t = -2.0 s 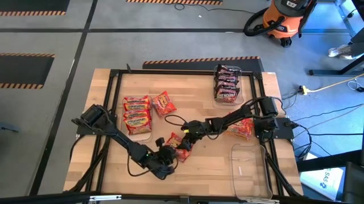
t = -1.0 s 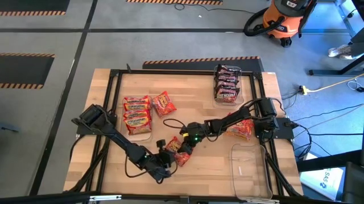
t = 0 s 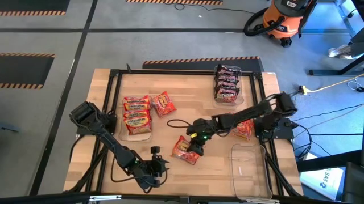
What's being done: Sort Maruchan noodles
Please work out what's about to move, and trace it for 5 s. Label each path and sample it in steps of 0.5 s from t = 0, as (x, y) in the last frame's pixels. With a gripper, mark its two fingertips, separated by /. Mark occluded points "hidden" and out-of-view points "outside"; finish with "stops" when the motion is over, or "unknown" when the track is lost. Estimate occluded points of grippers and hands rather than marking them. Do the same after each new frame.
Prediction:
red-orange noodle packet: (187, 150) (202, 150) (222, 150) (234, 151) (240, 151) (247, 151) stops
robot's left gripper: (169, 163)/(169, 168) (170, 163)/(170, 168) (171, 163)/(171, 168) (175, 161)/(175, 166) (177, 157)/(178, 162) (178, 155)/(179, 159) (178, 155)/(179, 159) (178, 155)/(179, 159) (178, 155)/(179, 159) (178, 155)/(179, 160) (173, 162)/(173, 167)
robot's right gripper: (186, 151)/(187, 149) (203, 150)/(203, 147) (224, 149)/(224, 146) (241, 149)/(240, 145) (252, 154)/(252, 150) (250, 152)/(249, 148) (246, 154)/(245, 150) (244, 155)/(244, 151) (246, 156)/(246, 149) (246, 160)/(245, 152) (231, 139)/(233, 131)

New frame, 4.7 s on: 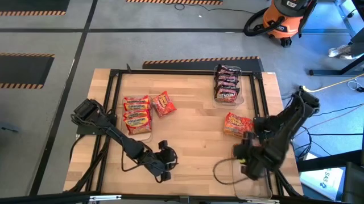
red-orange noodle packet: (238, 125) (227, 127) (215, 129) (203, 131) (202, 131) (202, 137) (202, 143) (202, 143) (202, 143) (203, 144) (205, 147)
red-orange noodle packet: (237, 129) (234, 131) (231, 132) (229, 134) stops
robot's left gripper: (178, 159)/(178, 164) (170, 164)/(171, 169) (171, 163)/(171, 168) (172, 161)/(173, 166) (188, 154)/(189, 159) (194, 144)/(196, 149) (187, 141)/(188, 145) (190, 149)/(191, 153) stops
robot's right gripper: (238, 155)/(238, 147) (230, 132)/(233, 125) (235, 132)/(238, 126) (205, 139)/(207, 133) (205, 128)/(208, 122) (206, 130)/(209, 124) (204, 146)/(206, 140) (205, 137)/(206, 132) (204, 140)/(207, 132) (203, 146)/(204, 139) (207, 149)/(209, 141)

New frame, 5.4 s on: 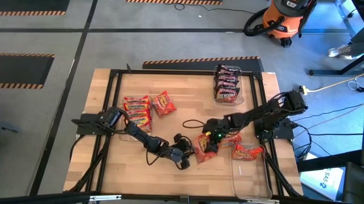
red-orange noodle packet: (204, 148) (201, 146) (201, 147) (198, 148) (201, 152) (218, 159) (242, 160) (257, 159) (252, 159) (248, 163) (247, 164)
robot's left gripper: (193, 149)/(195, 153) (194, 149)/(195, 153) (194, 148)/(195, 152) (192, 152)/(193, 156) (184, 161)/(185, 166) (183, 164)/(183, 169) stops
robot's right gripper: (204, 152)/(206, 144) (197, 150)/(199, 143) (197, 150)/(198, 145) (196, 148)/(197, 146) (200, 153)/(200, 152) (219, 160)/(218, 159) (242, 161)/(242, 159) (252, 160)/(252, 159) (247, 164)/(247, 162) (242, 167)/(242, 166) (243, 167)/(242, 164)

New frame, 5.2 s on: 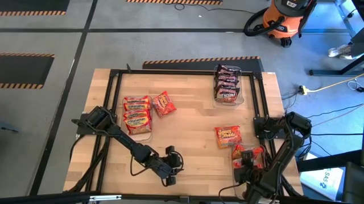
red-orange noodle packet: (228, 137) (228, 137) (228, 137) (228, 137) (228, 137) (226, 137) (217, 139) (197, 144) (196, 147) (195, 150) (195, 152)
robot's left gripper: (183, 165)/(184, 169) (183, 165)/(184, 169) (183, 165)/(184, 170) (183, 166)/(183, 171) (182, 168)/(182, 173) (182, 168)/(182, 173) (182, 168)/(182, 172) (182, 168)/(182, 172) (191, 158)/(192, 162) (186, 151)/(187, 155) (187, 152)/(188, 156)
robot's right gripper: (244, 169)/(243, 162) (246, 161)/(245, 153) (241, 165)/(240, 155) (228, 141)/(231, 132) (230, 142)/(232, 137) (228, 140)/(229, 136) (215, 140)/(217, 136) (196, 145)/(197, 142) (201, 126)/(203, 122) (204, 146)/(204, 142) (205, 150)/(205, 146)

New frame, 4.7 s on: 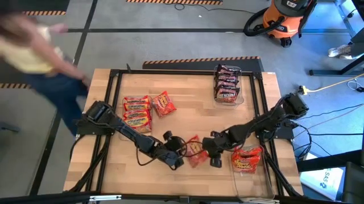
red-orange noodle packet: (195, 151) (195, 152) (195, 152) (195, 153) (195, 152) (196, 152) (214, 161) (232, 167) (246, 170) (254, 172) (250, 173)
robot's left gripper: (184, 145)/(186, 149) (188, 156)/(189, 161) (187, 155)/(188, 160) (187, 155)/(188, 160) (188, 154)/(189, 158) (182, 163)/(183, 168) (181, 167)/(181, 172) stops
robot's right gripper: (207, 155)/(207, 151) (201, 148)/(202, 145) (200, 152)/(204, 145) (193, 155)/(197, 148) (191, 151)/(193, 148) (193, 154)/(193, 151) (208, 161)/(208, 157) (235, 179)/(234, 174) (252, 176)/(252, 171) (248, 177)/(248, 173) (244, 178)/(244, 173)

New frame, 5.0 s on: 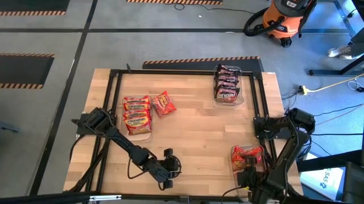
red-orange noodle packet: (164, 104) (164, 104) (164, 104) (164, 104) (164, 104) (163, 104) (170, 115) (177, 143) (179, 153) stops
robot's left gripper: (181, 167)/(182, 172) (181, 167)/(181, 172) (182, 167)/(182, 172) (175, 161)/(175, 167) (155, 138)/(156, 143) (153, 135)/(155, 139) (155, 136)/(156, 140) (157, 138)/(158, 142) (166, 148)/(167, 152) (177, 164)/(178, 169) (177, 164)/(178, 168)
robot's right gripper: (244, 178)/(244, 173) (248, 177)/(248, 168) (250, 175)/(250, 165) (210, 157)/(210, 150) (173, 124)/(174, 120) (161, 106)/(161, 106) (170, 117)/(170, 117) (178, 146)/(178, 145) (186, 140)/(186, 140) (185, 141)/(185, 136) (182, 149)/(184, 140)

